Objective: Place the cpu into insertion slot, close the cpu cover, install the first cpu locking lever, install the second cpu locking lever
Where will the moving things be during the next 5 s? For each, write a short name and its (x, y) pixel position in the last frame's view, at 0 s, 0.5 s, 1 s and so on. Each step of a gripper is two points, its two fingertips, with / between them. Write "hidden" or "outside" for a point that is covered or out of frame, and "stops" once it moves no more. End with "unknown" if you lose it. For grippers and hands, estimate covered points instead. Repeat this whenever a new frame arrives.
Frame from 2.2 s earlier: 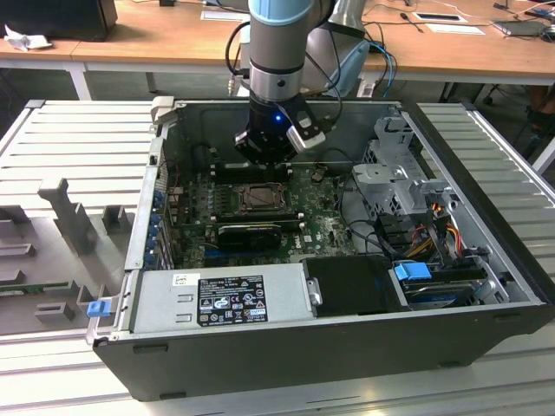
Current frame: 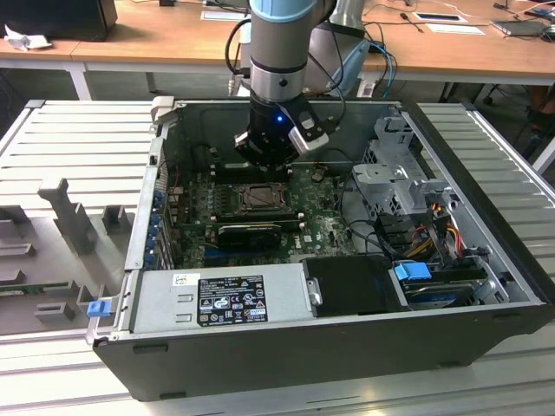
metal cpu locking lever: (281, 201) (281, 201) (281, 201) (281, 201) (281, 201) (279, 201) (278, 200) (276, 200) (275, 199) (270, 200) (265, 202)
gripper: (271, 182)/(270, 182) (271, 186)/(271, 186) (271, 184)/(271, 184) (272, 189)/(272, 189) (273, 192)/(272, 192) (273, 190)/(273, 190) (274, 193)/(273, 193) (274, 199)/(274, 199) (268, 200)/(267, 200) (259, 203)/(259, 203) (255, 204)/(255, 204)

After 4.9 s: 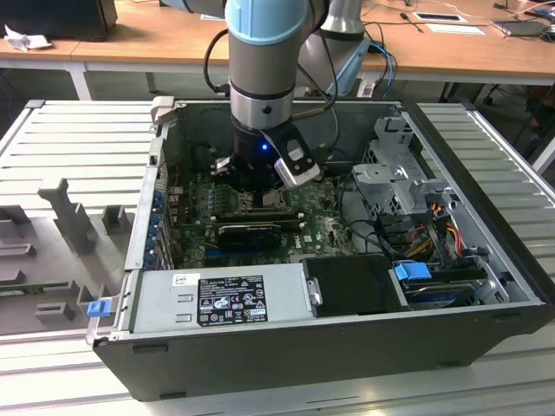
metal cpu locking lever: (267, 201) (264, 203) (262, 205) (261, 206) (260, 207) (259, 208) (259, 210) stops
gripper: (256, 204)/(256, 204) (250, 204)/(249, 205) (247, 208)/(247, 208) (246, 208)/(246, 208) (243, 208)/(242, 208) (242, 209)/(242, 209) (241, 211)/(241, 211) stops

